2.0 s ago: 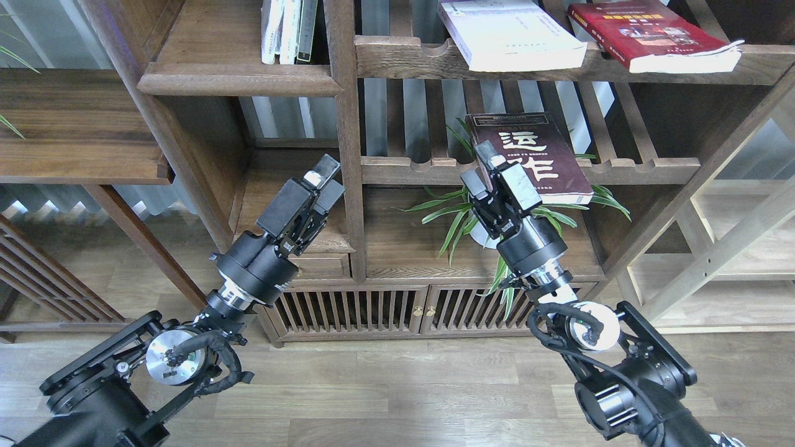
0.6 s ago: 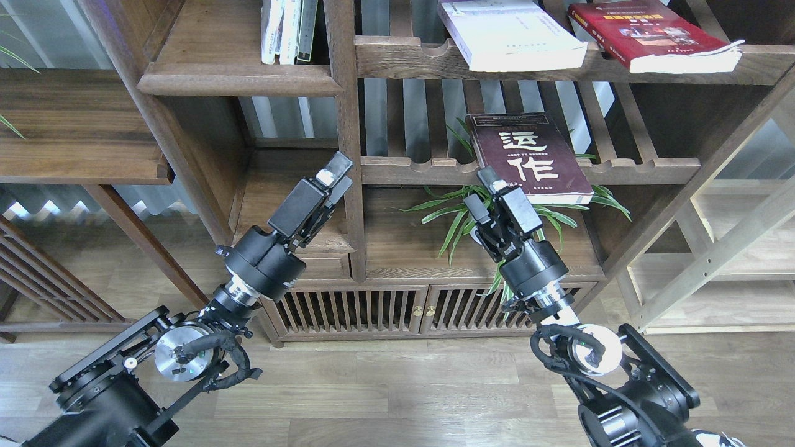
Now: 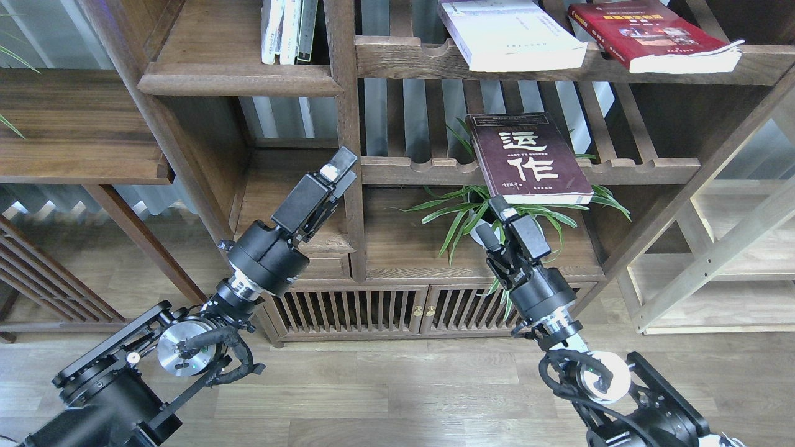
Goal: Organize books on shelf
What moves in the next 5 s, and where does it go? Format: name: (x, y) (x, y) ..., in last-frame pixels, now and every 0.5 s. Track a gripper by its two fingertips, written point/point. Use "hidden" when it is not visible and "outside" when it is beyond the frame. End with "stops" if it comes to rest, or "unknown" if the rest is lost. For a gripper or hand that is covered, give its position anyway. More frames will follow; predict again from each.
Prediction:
robot's left gripper: (334, 139)/(390, 189) (330, 141)/(385, 190) (333, 145)/(387, 194) (335, 147)/(388, 197) (336, 148)/(389, 198) (335, 150)/(388, 200) (333, 154)/(386, 203) (331, 157)/(384, 205) (333, 160)/(385, 208) (334, 163)/(385, 211) (331, 167)/(381, 214)
robot's right gripper: (508, 204)/(460, 226) (518, 224)/(473, 240) (540, 193)/(494, 200) (551, 194)/(506, 197) (551, 197)/(507, 200) (549, 191)/(509, 194) (546, 186)/(510, 188) (540, 184)/(511, 186) (531, 178)/(516, 179) (531, 171)/(521, 172) (541, 169)/(531, 169)

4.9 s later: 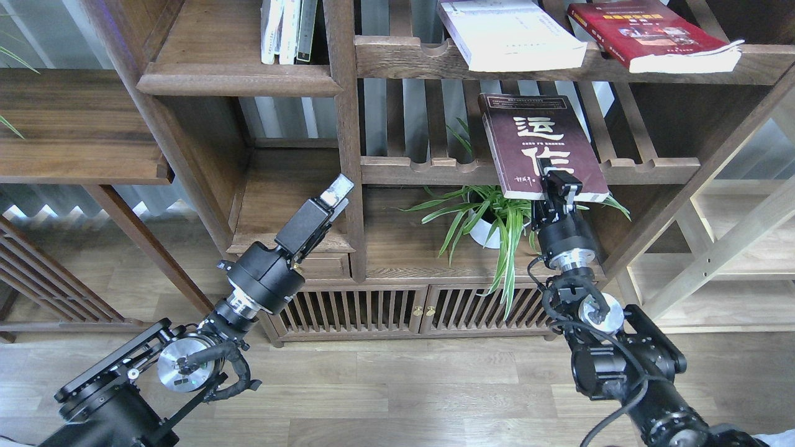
maroon book with white Chinese characters: (542, 147) (523, 185) (479, 177) (441, 191) (415, 204) (390, 221) (366, 249) (364, 251) (360, 252) (342, 254) (332, 258)
robot's left gripper: (331, 167)/(381, 214) (324, 186)/(370, 230) (319, 208)/(363, 249) (316, 212)/(361, 250) (304, 223)/(347, 259) (295, 226)/(334, 265) (284, 216)/(322, 257) (293, 230)/(330, 272) (290, 234)/(326, 277) (295, 233)/(331, 276) (301, 230)/(338, 273)
robot's right gripper: (541, 168)/(531, 168) (522, 210)/(512, 210) (489, 198)/(479, 200) (448, 215)/(438, 218) (426, 227)/(416, 231) (403, 243)/(393, 248) (384, 267)/(375, 273) (379, 271)/(369, 278) (378, 270)/(369, 277) (363, 272)/(354, 279) (355, 276)/(345, 284)

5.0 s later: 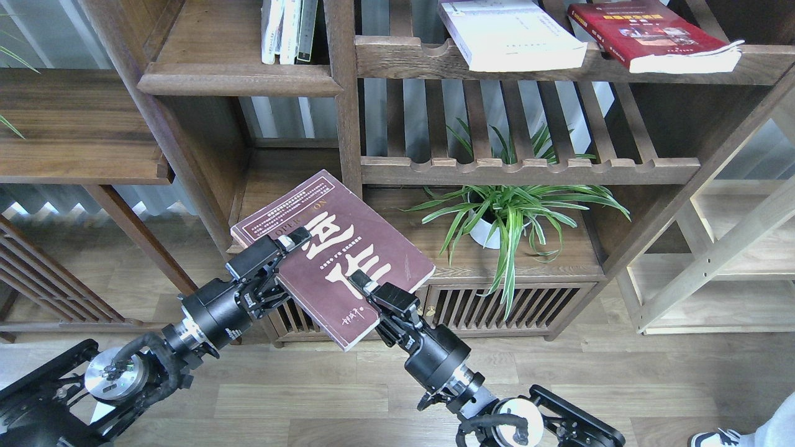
maroon book with white Chinese characters: (332, 258) (334, 257) (336, 256) (337, 255) (337, 254) (337, 252) (315, 253) (294, 254) (264, 262) (191, 221) (135, 159)
robot's left gripper: (302, 230)/(338, 274) (312, 228)/(345, 266) (324, 238)/(343, 260) (334, 250)/(337, 254) (338, 253)/(339, 254) (339, 254)/(340, 255) (327, 256)/(329, 257) (302, 248)/(303, 249) (270, 266)/(270, 266) (204, 242)/(204, 243) (141, 167)/(142, 168)
robot's right gripper: (355, 276)/(345, 284) (351, 277)/(341, 285) (350, 276)/(341, 284) (350, 275)/(340, 283) (349, 274)/(340, 282) (351, 274)/(341, 282) (365, 250)/(334, 278) (389, 240)/(346, 275) (402, 236)/(359, 269) (400, 230)/(357, 264) (394, 225)/(354, 263)

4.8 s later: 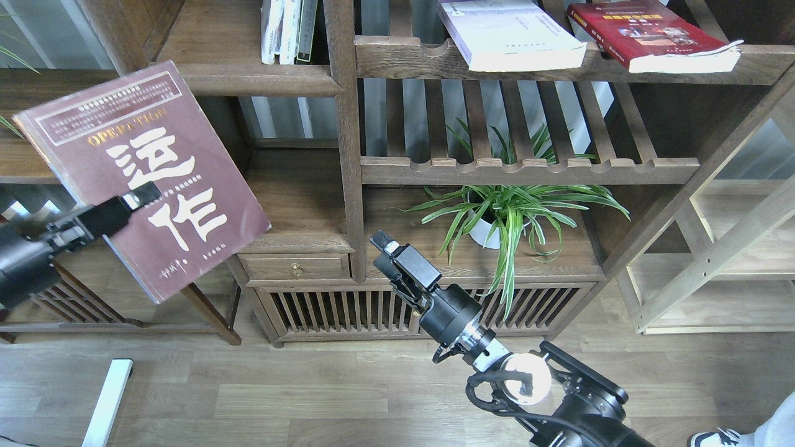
maroon book with white Chinese characters: (143, 180) (123, 123) (102, 66) (114, 29) (125, 16) (141, 9) (153, 7) (165, 4) (184, 3) (213, 3) (224, 5)
robot's left gripper: (164, 193)/(165, 194) (95, 121)/(96, 122) (98, 59)/(99, 60) outside outside outside outside outside outside outside outside
robot's right gripper: (395, 229)/(354, 267) (391, 218)/(351, 258) (387, 219)/(348, 260) (387, 219)/(347, 259) (387, 218)/(347, 258) (386, 217)/(346, 257) (386, 215)/(346, 255) (376, 222)/(338, 264) (377, 220)/(338, 263) (379, 218)/(339, 260) (387, 210)/(346, 250)

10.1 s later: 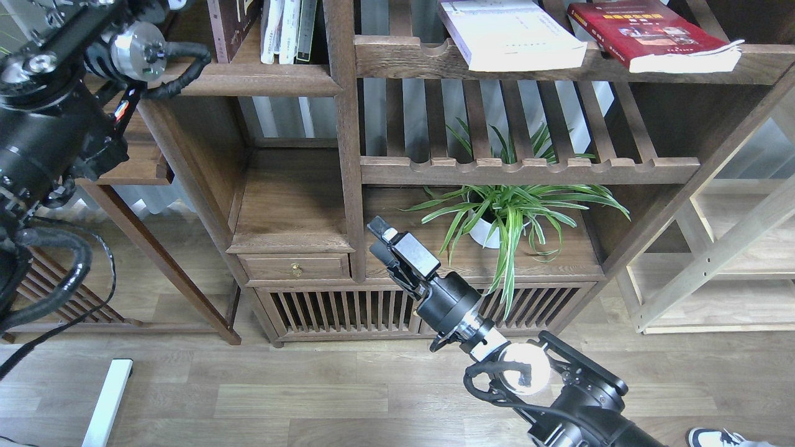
robot's left gripper: outside outside outside outside outside outside outside outside/(266, 9) (244, 42)/(306, 108) (280, 100)/(329, 161) (279, 102)/(327, 163)
robot's right gripper: (392, 214)/(350, 253) (392, 222)/(350, 261) (392, 222)/(350, 261) (411, 198)/(366, 233) (433, 166)/(384, 196) (437, 173)/(387, 202) (442, 151)/(390, 180) (462, 113)/(409, 139) (468, 95)/(414, 119) (477, 71)/(423, 94) (478, 62)/(422, 85)

